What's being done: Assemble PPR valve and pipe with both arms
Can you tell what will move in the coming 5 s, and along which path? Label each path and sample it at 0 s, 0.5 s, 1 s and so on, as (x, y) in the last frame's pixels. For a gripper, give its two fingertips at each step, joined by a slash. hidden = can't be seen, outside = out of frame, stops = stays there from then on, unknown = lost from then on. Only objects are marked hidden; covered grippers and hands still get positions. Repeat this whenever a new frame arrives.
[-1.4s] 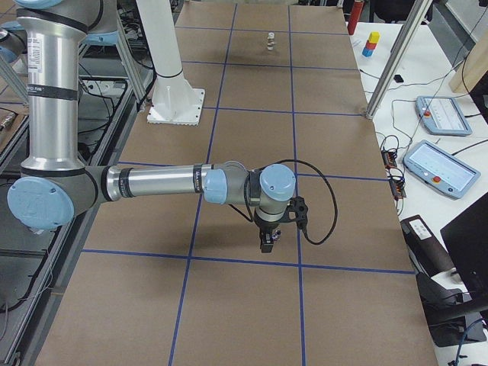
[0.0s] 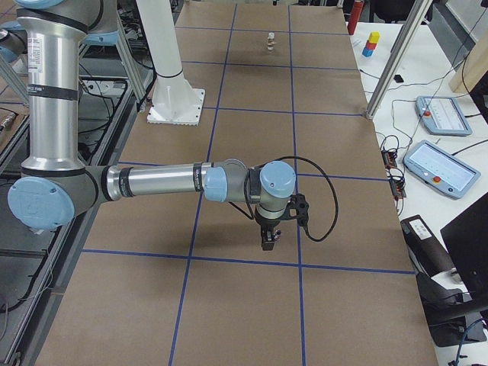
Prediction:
robot's left gripper: (277, 2)/(274, 6) (278, 11)/(275, 16) (274, 22)/(272, 28) (271, 27)/(269, 34) (270, 32)/(268, 39) (271, 32)/(268, 40) (272, 34)/(270, 41) (273, 35)/(271, 41) (271, 38)/(270, 42) (272, 36)/(270, 40) (277, 40)/(276, 44)

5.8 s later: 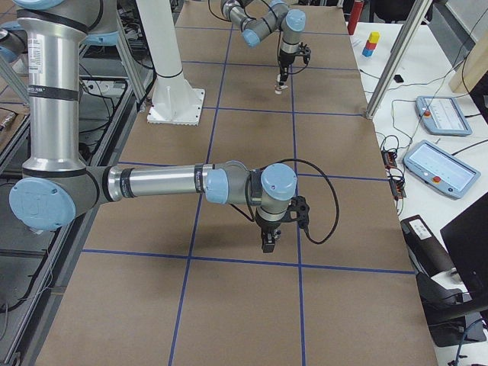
white PPR valve: (279, 85) (277, 97) (276, 101) stops
robot's left gripper: (280, 79)/(280, 85) (279, 92)/(279, 98) (278, 97)/(278, 103) (277, 99)/(277, 104) (277, 100)/(277, 105) (277, 98)/(277, 107) (280, 94)/(279, 105) (290, 65)/(289, 74) (290, 26)/(287, 33) (286, 14)/(282, 21) (285, 14)/(281, 21)
robot's right gripper: (263, 221)/(265, 247) (263, 221)/(265, 247) (262, 222)/(264, 248) (262, 222)/(264, 249) (262, 222)/(265, 249) (263, 222)/(266, 248) (268, 222)/(271, 248) (284, 217)/(291, 242) (284, 199)/(294, 222) (287, 207)/(298, 227) (282, 219)/(293, 239)

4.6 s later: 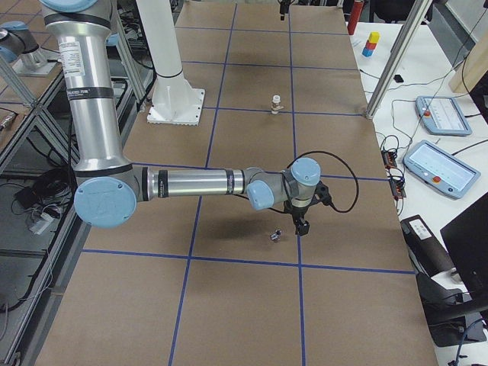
small metal pipe fitting: (275, 236) (275, 236) (275, 236) (275, 236) (276, 236) (276, 236) (279, 233) (281, 229) (283, 207) (283, 156) (284, 104)
robot's right gripper: (287, 212)/(298, 232) (280, 219)/(291, 239) (275, 223)/(284, 242) (273, 228)/(281, 244) (275, 228)/(282, 240) (276, 229)/(282, 240) (275, 230)/(280, 241) (277, 232)/(280, 238) (293, 200)/(295, 206) (303, 127)/(304, 132) (287, 89)/(287, 93)

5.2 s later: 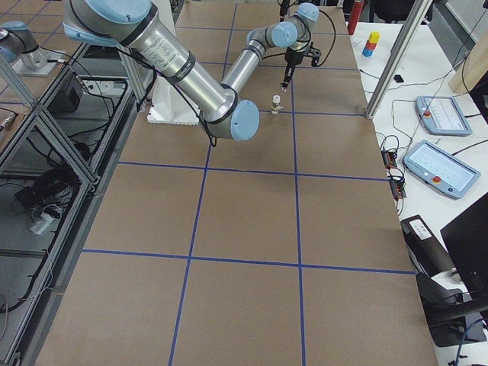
small metal pipe fitting: (284, 88) (282, 89) (280, 90) (278, 91) (277, 93) stops
robot's right gripper: (285, 84)/(284, 87) (281, 80)/(280, 83) (278, 82)/(277, 85) (279, 86)/(278, 89) (280, 89)/(279, 92) (279, 90)/(278, 94) stops

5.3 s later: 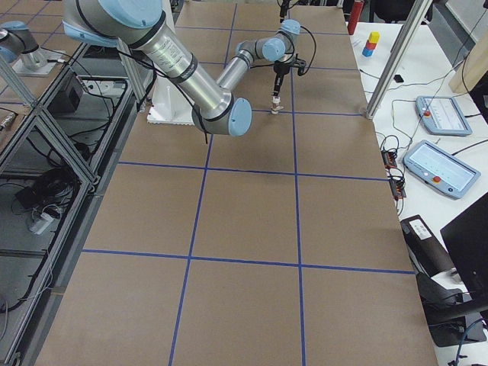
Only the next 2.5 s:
white PPR valve: (276, 104) (276, 104) (276, 104) (278, 105) (282, 105) (286, 106)
small metal pipe fitting: (275, 96) (276, 97) (277, 97) (280, 98) (290, 102) (300, 105)

